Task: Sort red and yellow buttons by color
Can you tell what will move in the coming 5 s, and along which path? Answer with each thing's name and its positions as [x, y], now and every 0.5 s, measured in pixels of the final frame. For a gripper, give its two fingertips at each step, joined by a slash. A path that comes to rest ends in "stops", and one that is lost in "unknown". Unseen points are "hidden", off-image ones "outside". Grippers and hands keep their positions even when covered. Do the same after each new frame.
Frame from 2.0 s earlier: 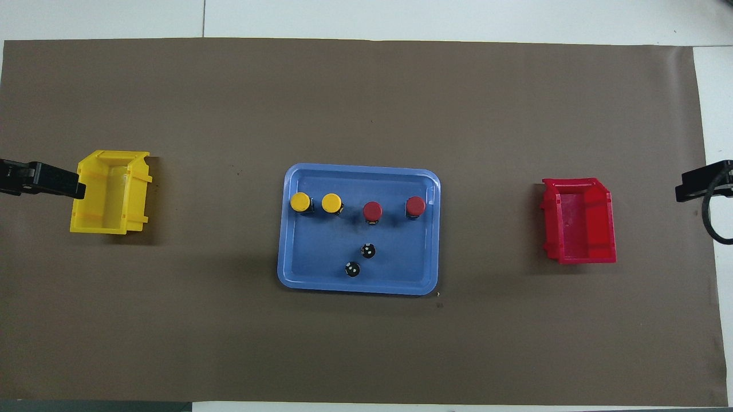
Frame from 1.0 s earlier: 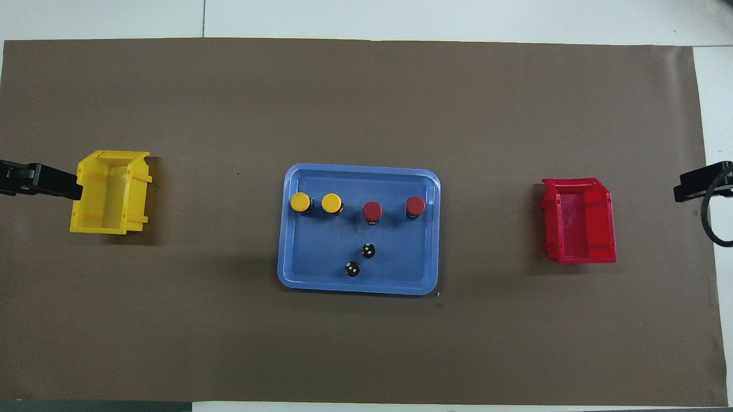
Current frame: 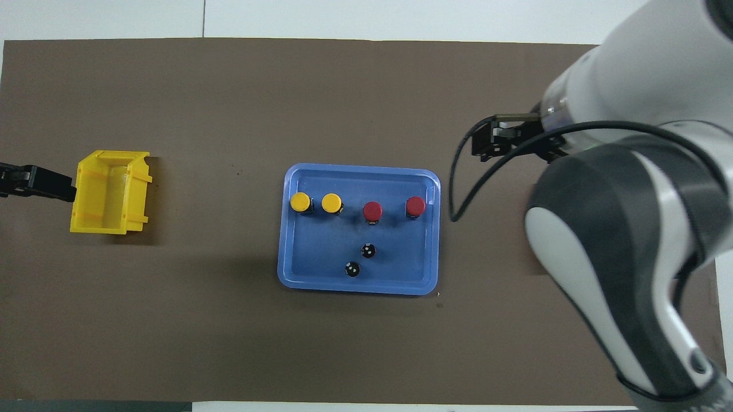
red button: [415, 207] [415, 207] [415, 207] [415, 207] hidden hidden [549, 190] [597, 217] [588, 227] [582, 239] [581, 240]
yellow button: [301, 203] [301, 203] [301, 203] [301, 203] [301, 203] [301, 203] [301, 203] [301, 203] hidden [270, 198] [125, 183]
robot's left gripper: [67, 195]/[3, 192] [67, 196]/[4, 192] [67, 195]/[3, 192] [68, 195]/[5, 191] [68, 196]/[4, 192] [92, 182]/[30, 181] [282, 194]/[237, 201] [308, 201]/[279, 206] [313, 204]/[287, 208] [293, 196]/[274, 199] [122, 176]/[100, 178]
robot's right gripper: [543, 156]/[482, 154] [444, 186]/[399, 185] [444, 199]/[402, 197] [435, 202]/[399, 202] [428, 200]/[405, 200] [435, 182]/[416, 181] [565, 177]/[542, 180] [622, 207]/[602, 211] [600, 219]/[581, 222] [591, 229]/[573, 233] [594, 230]/[571, 234]

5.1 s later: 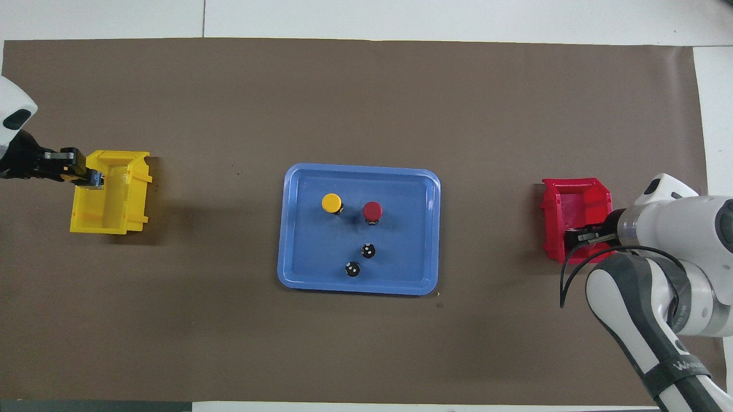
yellow button: [84, 179] [84, 185] [101, 199] [105, 202] [107, 202] [108, 203] [108, 203] hidden hidden hidden [108, 203]
red button: [372, 213] [372, 213] [372, 213] hidden hidden hidden hidden [541, 176] [552, 185] [567, 196] [579, 205]
robot's left gripper: [86, 175]/[64, 177] [85, 189]/[65, 190] [107, 203]/[88, 203] [116, 201]/[78, 203] [86, 183]/[33, 182] [80, 186]/[20, 180] [79, 185]/[19, 180] [259, 178]/[209, 184] [336, 195]/[293, 200] [344, 203]/[305, 207] [343, 202]/[325, 205]
robot's right gripper: [599, 226]/[571, 233] [612, 184]/[573, 192] [446, 178]/[397, 177] [402, 194]/[359, 192] [394, 210]/[357, 209] [389, 212]/[359, 211] [386, 201]/[368, 200] [519, 166]/[496, 166] [610, 177]/[588, 179] [610, 194]/[590, 196] [599, 201]/[580, 203]

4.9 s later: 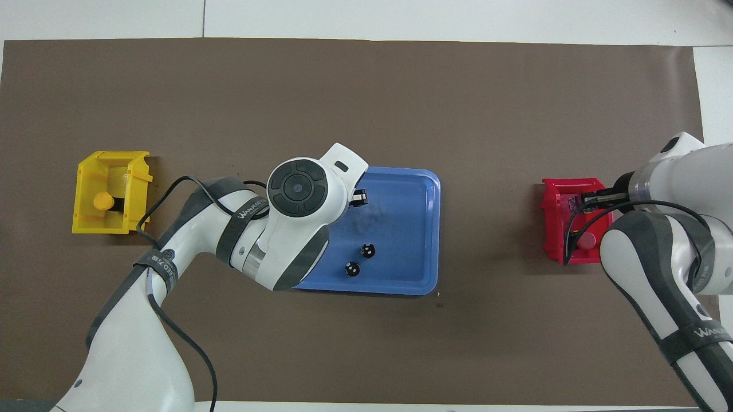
yellow button: hidden [268, 176] [88, 148] [83, 160] [95, 168] [108, 173] stops
robot's left gripper: [343, 203]/[325, 207] [270, 165]/[249, 169] [85, 144]/[63, 146] [82, 156]/[62, 161] [97, 160]/[79, 169] [112, 168]/[95, 177] [116, 166]/[100, 175] [114, 164]/[97, 175] [103, 145]/[65, 168] [78, 138]/[30, 164] [62, 164]/[2, 176]
robot's right gripper: [602, 199]/[582, 201] [592, 203]/[573, 205] [587, 203]/[569, 206] [616, 190]/[573, 195] [695, 170]/[637, 175] outside/[702, 177] outside/[704, 178] outside/[700, 188] stops

